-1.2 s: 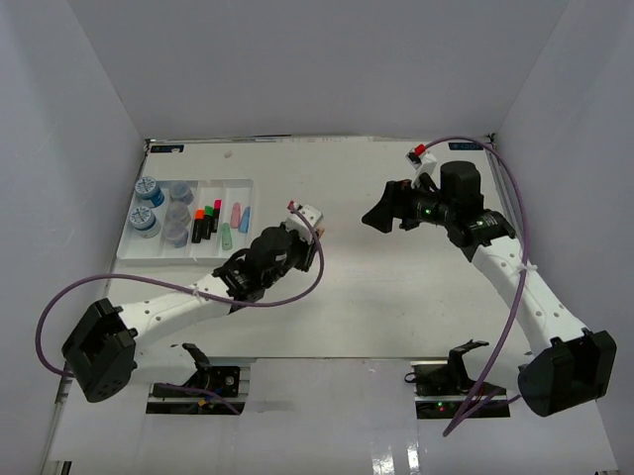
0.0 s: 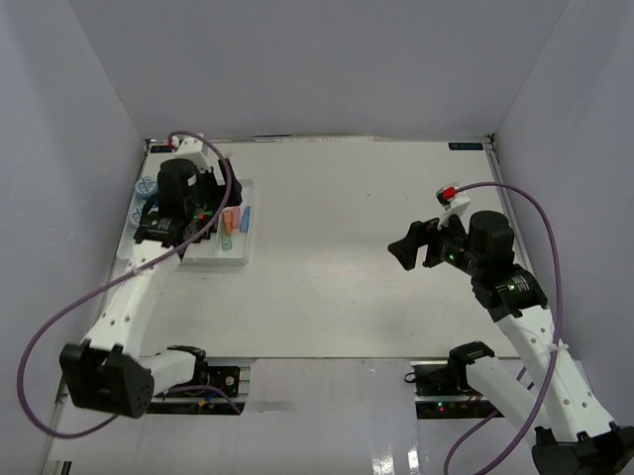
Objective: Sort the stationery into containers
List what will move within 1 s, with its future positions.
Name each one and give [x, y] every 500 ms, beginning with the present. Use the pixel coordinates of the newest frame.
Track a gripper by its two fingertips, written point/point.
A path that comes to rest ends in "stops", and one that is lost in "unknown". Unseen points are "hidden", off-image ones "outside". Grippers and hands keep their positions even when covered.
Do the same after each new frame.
robot's left gripper: [206, 189]/[239, 186] [158, 228]/[196, 223] [150, 260]/[186, 253]
robot's right gripper: [389, 245]/[416, 234] [442, 240]/[480, 231] [445, 256]/[483, 249]

